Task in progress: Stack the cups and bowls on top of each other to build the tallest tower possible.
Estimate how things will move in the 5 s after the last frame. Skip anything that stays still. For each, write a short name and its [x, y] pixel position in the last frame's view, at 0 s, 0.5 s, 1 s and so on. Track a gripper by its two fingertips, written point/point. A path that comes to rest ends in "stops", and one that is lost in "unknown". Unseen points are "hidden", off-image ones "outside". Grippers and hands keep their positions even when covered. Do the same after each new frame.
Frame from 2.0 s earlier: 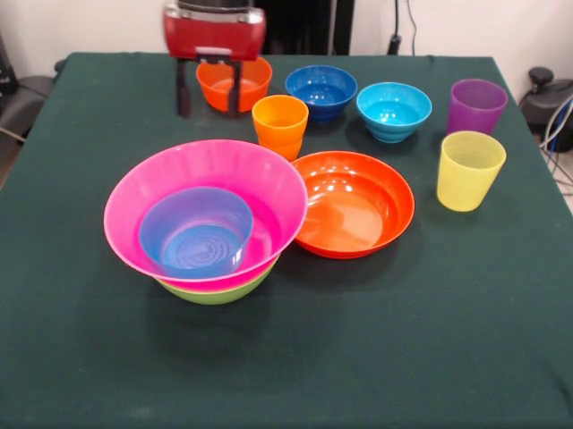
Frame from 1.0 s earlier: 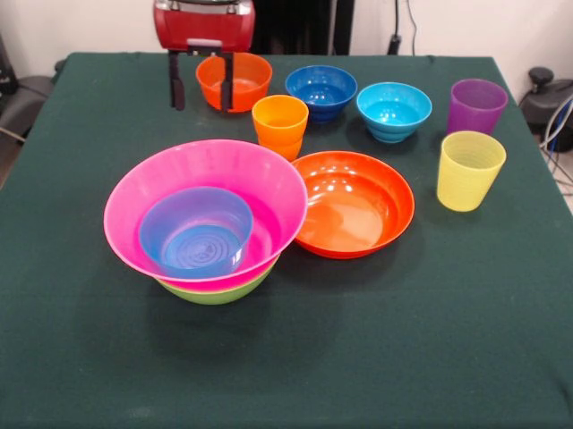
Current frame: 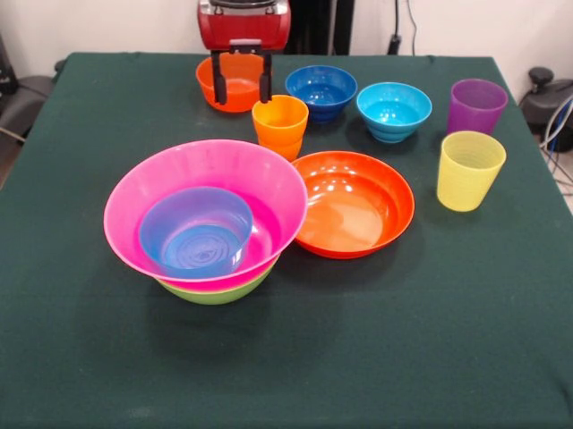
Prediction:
orange plastic cup: [280, 127] [280, 127] [280, 127] [280, 127] [280, 127] [280, 127] [282, 125] [288, 117] stops
dark blue bowl: [321, 92] [321, 92] [321, 92] [321, 92] [321, 92] [321, 92] [322, 92] [323, 91] [329, 87] stops
gripper: [265, 101]/[232, 102] [269, 105]/[236, 106] [279, 119]/[247, 121] [284, 119]/[254, 121] [282, 117]/[252, 119] [278, 119]/[249, 121] [282, 123]/[254, 125] [290, 127]/[263, 130] [280, 128]/[275, 129] [276, 128]/[273, 129] [274, 129]/[273, 129]

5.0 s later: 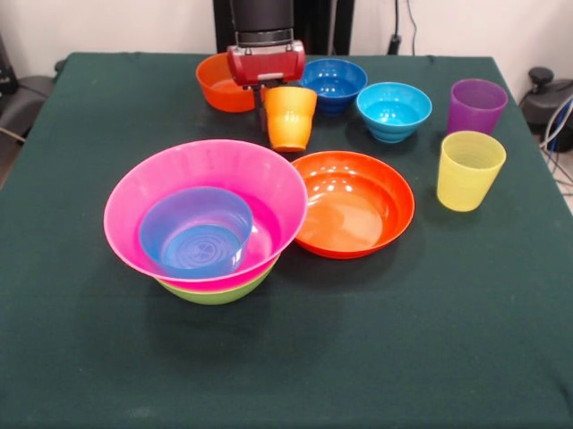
orange plastic cup: [290, 117] [276, 113] [269, 106] [272, 105] [271, 98] [268, 80] [274, 67] [288, 63] [286, 67] [290, 76] [299, 77]
gripper: [274, 129]/[273, 129] [258, 123]/[258, 123] [250, 117]/[250, 117] [253, 118]/[253, 118] [252, 110]/[252, 110] [248, 91]/[248, 91] [252, 79]/[252, 79] [268, 74]/[268, 74] [263, 79]/[263, 79] [269, 87]/[269, 87] [279, 87]/[279, 87]

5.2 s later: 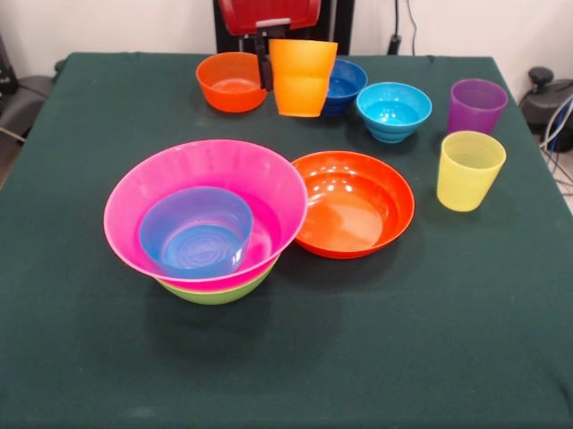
orange plastic cup: [302, 77] [307, 74] [309, 73] [308, 77] [283, 106] [270, 129] [265, 142] [263, 152] [264, 155] [259, 154] [238, 158]
gripper: [280, 87]/[280, 87] [286, 84]/[286, 84] [293, 77]/[293, 77] [286, 88]/[286, 88] [257, 119]/[257, 119] [244, 142]/[244, 142] [243, 152]/[243, 152] [240, 163]/[240, 163] [243, 165]/[243, 165] [239, 164]/[239, 164] [214, 169]/[214, 169]

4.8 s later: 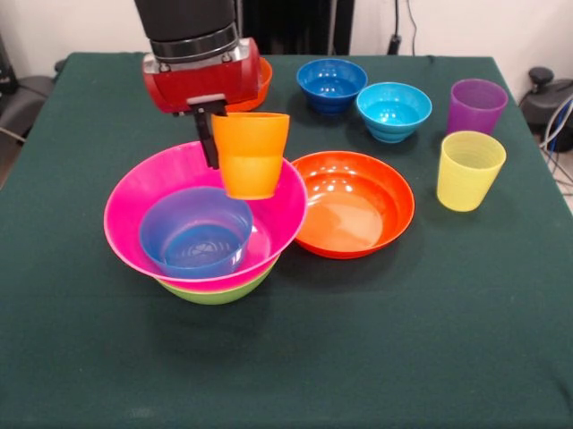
orange plastic cup: [251, 154] [222, 166] [209, 183] [213, 197] [222, 201] [224, 200] [227, 194] [230, 181] [232, 173] [230, 180] [221, 197]
translucent blue bowl: [196, 233] [196, 233] [196, 233] [196, 233] [197, 233] [198, 233] [207, 231] [219, 224] [220, 215] [218, 218] [214, 224]
gripper: [228, 165]/[228, 165] [196, 177]/[196, 177] [185, 194]/[185, 194] [191, 208]/[191, 208] [204, 209]/[204, 209] [204, 210]/[204, 210] [206, 207]/[206, 207] [214, 185]/[214, 185] [214, 183]/[214, 183] [214, 186]/[214, 186] [201, 213]/[201, 213]

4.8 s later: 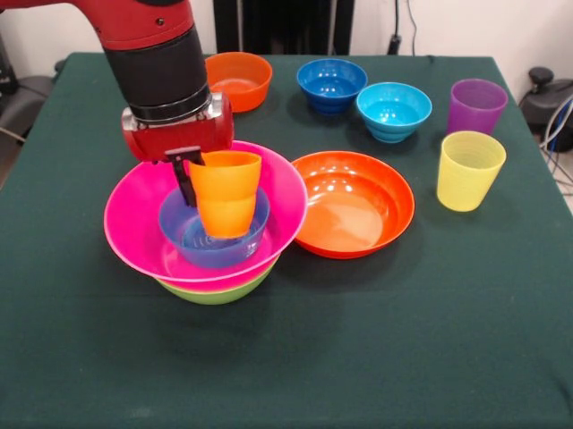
orange plastic cup: [226, 193] [215, 204] [212, 199] [223, 176] [227, 164] [224, 181] [229, 195] [233, 196] [234, 196] [237, 197] [242, 199]
gripper: [207, 201]/[207, 201] [195, 214]/[195, 214] [190, 209]/[190, 209] [199, 194]/[199, 194] [212, 168]/[212, 168] [204, 188]/[204, 188] [210, 205]/[210, 205] [214, 206]/[214, 206] [215, 206]/[215, 206] [217, 207]/[217, 207] [224, 209]/[224, 209]

